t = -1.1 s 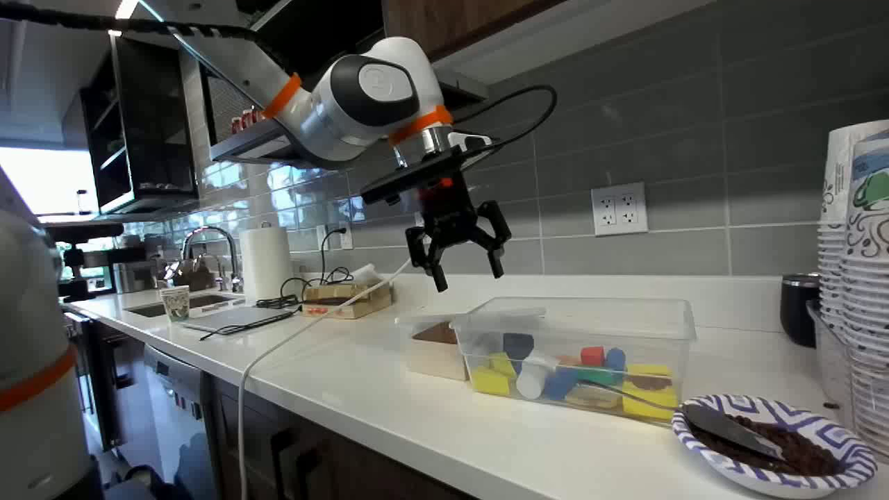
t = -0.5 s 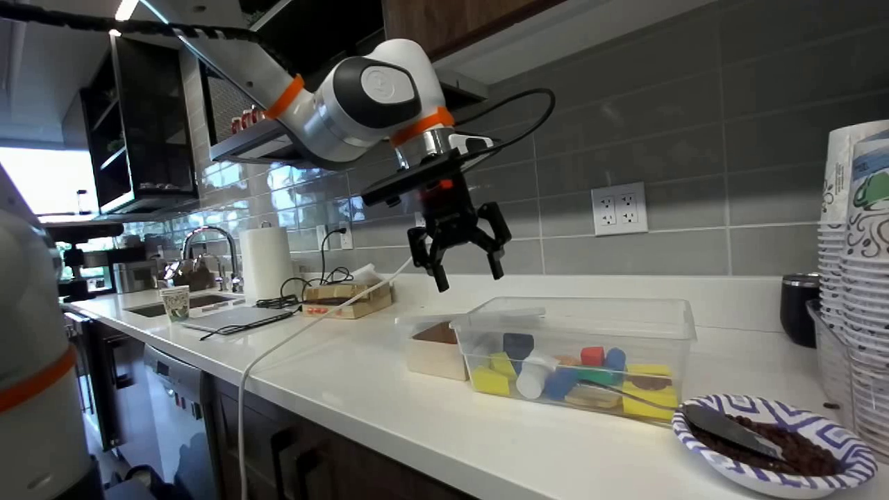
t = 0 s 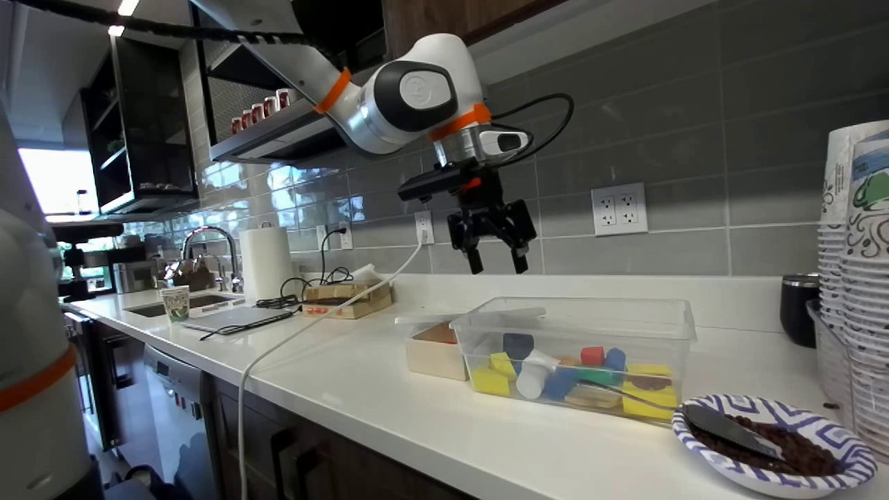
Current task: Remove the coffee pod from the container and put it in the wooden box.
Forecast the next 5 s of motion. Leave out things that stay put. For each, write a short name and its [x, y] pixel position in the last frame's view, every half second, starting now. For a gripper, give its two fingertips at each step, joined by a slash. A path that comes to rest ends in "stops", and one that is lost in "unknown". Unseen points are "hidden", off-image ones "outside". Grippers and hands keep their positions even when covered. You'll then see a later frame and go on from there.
white coffee pod: [539, 368] [539, 368] [539, 368] [539, 368] [542, 365] [546, 358] [550, 350] [538, 332] [525, 312] [499, 283] [469, 276]
gripper: [521, 272]/[479, 274] [561, 301]/[520, 298] [570, 344]/[529, 337] [572, 365]/[531, 356] [566, 374]/[534, 366] [562, 369]/[541, 364] [567, 356]/[546, 351] [560, 331]/[540, 327] [534, 318]/[516, 315] [509, 283]/[491, 284] [479, 275]/[462, 279]

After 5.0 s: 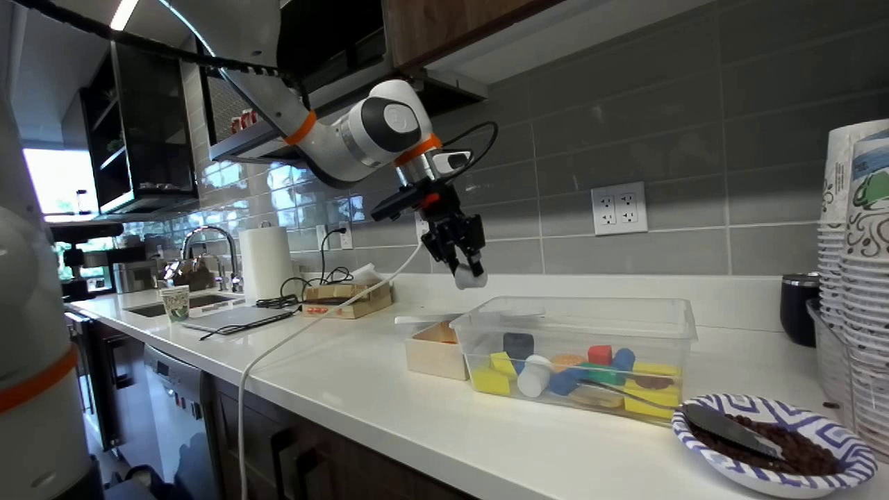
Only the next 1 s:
white coffee pod: [469, 276] [463, 304] [457, 332]
gripper: [479, 275]/[462, 279] [463, 290]/[447, 295] [463, 313]/[443, 319]

